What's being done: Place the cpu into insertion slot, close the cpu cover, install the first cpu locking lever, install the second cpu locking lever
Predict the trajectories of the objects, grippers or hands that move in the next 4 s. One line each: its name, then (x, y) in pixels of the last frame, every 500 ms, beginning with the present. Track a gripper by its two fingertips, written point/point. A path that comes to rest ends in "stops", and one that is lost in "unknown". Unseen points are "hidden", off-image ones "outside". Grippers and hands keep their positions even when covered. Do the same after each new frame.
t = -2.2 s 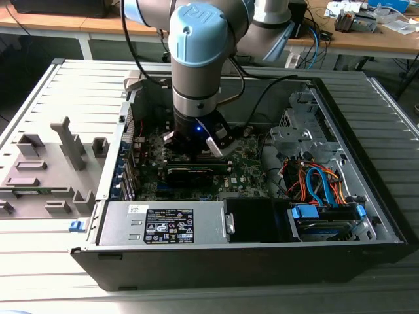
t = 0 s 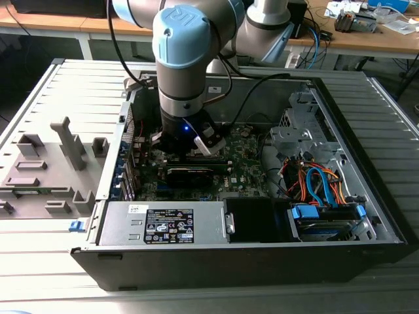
metal cpu locking lever: (187, 155) (190, 156) (192, 157) (194, 157) (196, 157) (198, 157) stops
gripper: (184, 159)/(184, 160) (184, 158)/(183, 158) (184, 157)/(183, 157) (184, 157)/(183, 157) (184, 155)/(184, 156) (184, 157)/(184, 157) (184, 153)/(184, 153) (189, 151)/(189, 151) (200, 152)/(199, 152)

